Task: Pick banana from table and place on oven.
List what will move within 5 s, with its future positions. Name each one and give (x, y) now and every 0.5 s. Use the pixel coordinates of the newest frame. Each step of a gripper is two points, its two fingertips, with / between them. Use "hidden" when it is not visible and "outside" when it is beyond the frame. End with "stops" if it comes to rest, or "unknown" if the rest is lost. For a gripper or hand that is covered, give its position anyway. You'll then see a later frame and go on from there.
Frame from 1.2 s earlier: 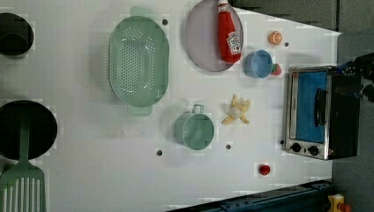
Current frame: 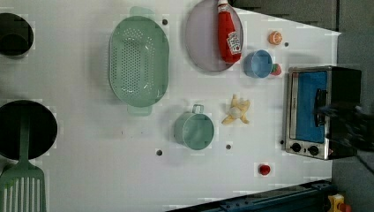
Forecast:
peeled toy banana: (237, 111) (237, 111) (237, 111) (237, 112) (263, 109) (295, 105) (322, 106) (341, 114) (360, 122) (356, 117) (346, 109)
black robot gripper: (313, 111)/(325, 135) (273, 105)/(285, 125) (241, 106)/(254, 123) (235, 106)/(245, 121) (262, 102)/(271, 117) (296, 98)/(305, 113) (325, 99)/(333, 114) (345, 107)/(351, 121) (365, 115)/(370, 128) (364, 111)/(370, 126) (360, 105)/(366, 122)

